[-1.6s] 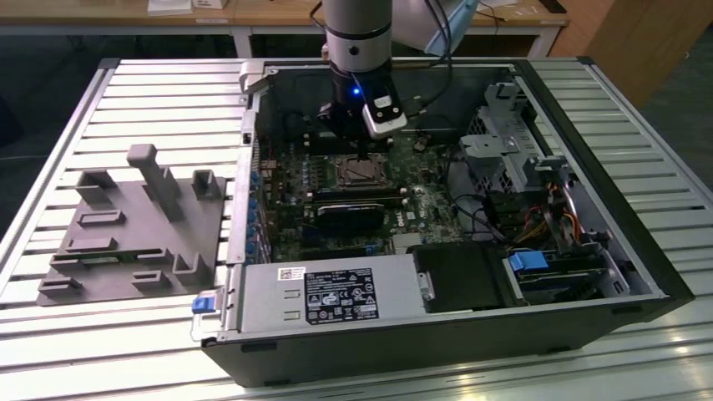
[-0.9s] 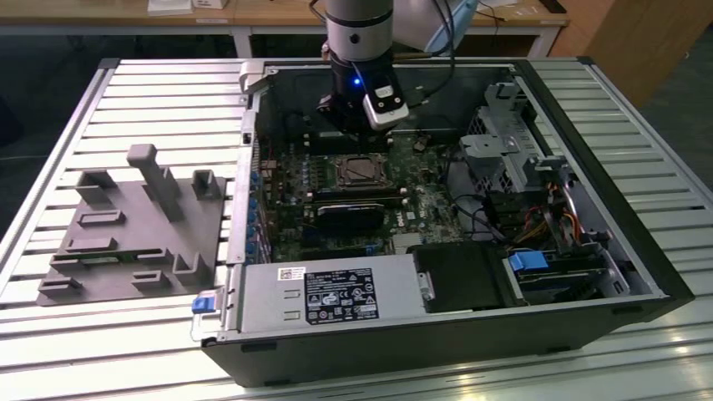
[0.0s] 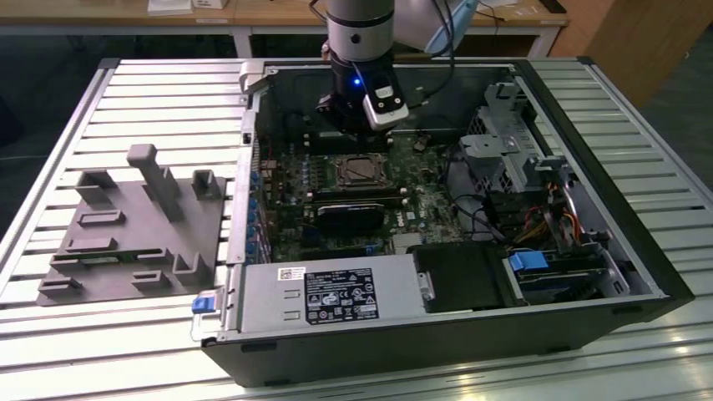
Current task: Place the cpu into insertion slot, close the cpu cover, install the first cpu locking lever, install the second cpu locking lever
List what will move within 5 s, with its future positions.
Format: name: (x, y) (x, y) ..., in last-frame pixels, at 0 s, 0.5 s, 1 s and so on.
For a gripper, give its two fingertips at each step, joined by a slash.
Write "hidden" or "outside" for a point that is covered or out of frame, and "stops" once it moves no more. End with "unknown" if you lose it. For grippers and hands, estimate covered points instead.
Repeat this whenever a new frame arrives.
gripper: (363, 156)/(363, 156) (363, 156)/(363, 156) (363, 157)/(363, 157) (363, 159)/(363, 159) (364, 162)/(364, 162) (365, 166)/(365, 166) (366, 170)/(366, 170) (367, 174)/(367, 174) (367, 179)/(367, 179) stops

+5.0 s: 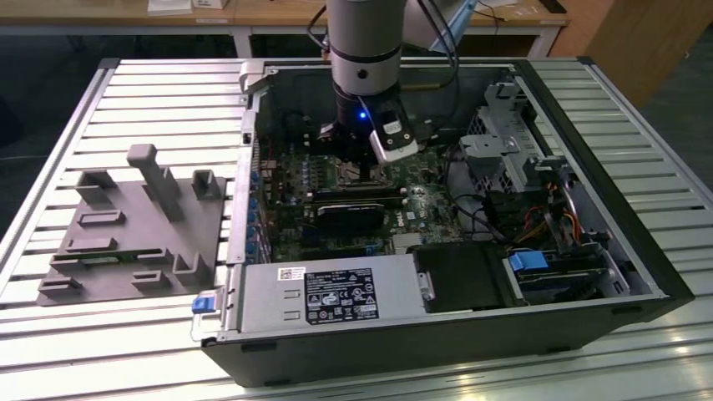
gripper: (366, 182)/(366, 182) (360, 183)/(360, 183) (357, 183)/(357, 183) (357, 183)/(357, 183) (357, 183)/(357, 183) (358, 184)/(357, 184) (356, 184)/(356, 184) (355, 185)/(355, 185) (356, 186)/(356, 186) stops

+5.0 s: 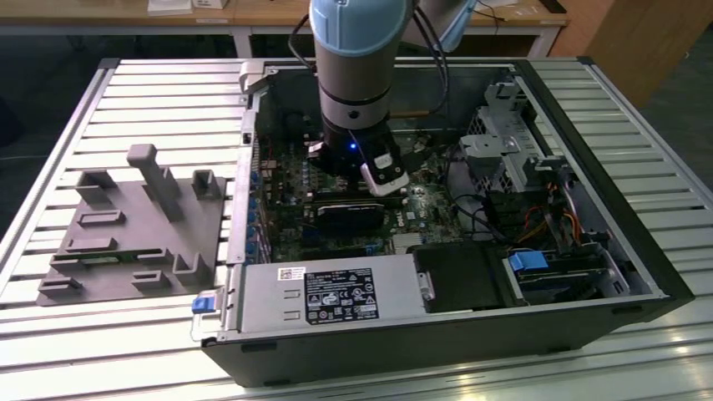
gripper: (353, 190)/(353, 190) (348, 188)/(348, 188) (348, 187)/(347, 187) (347, 189)/(347, 189) (344, 189)/(344, 189) (344, 189)/(344, 189) (345, 191)/(345, 191) (344, 192)/(343, 192) stops

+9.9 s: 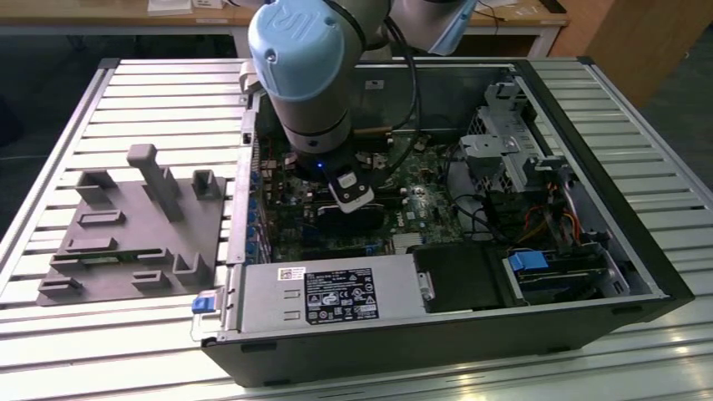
gripper: (336, 191)/(336, 191) (337, 190)/(336, 190) (337, 185)/(337, 185) (337, 182)/(337, 182) (341, 181)/(341, 181) (350, 179)/(350, 179) (358, 177)/(358, 177) (361, 176)/(361, 176) (362, 177)/(362, 177) (362, 171)/(362, 171) (362, 168)/(362, 168)

